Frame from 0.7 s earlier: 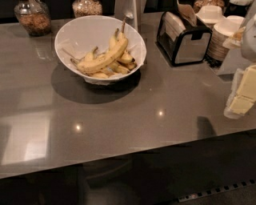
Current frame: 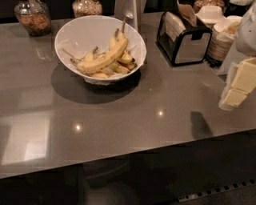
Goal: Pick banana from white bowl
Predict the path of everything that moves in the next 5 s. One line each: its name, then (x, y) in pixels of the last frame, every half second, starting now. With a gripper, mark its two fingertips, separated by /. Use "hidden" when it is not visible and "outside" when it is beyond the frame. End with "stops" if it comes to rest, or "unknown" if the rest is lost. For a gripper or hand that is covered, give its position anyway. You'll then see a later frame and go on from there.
robot gripper: (225, 107)/(218, 38) (204, 88)/(191, 23) (184, 69)/(164, 8) (161, 63)/(138, 9) (144, 61)/(119, 12) (133, 62)/(107, 17) (128, 66)/(102, 23) (124, 70)/(98, 29) (118, 70)/(99, 41) (112, 69)/(102, 53) (113, 67)/(105, 55)

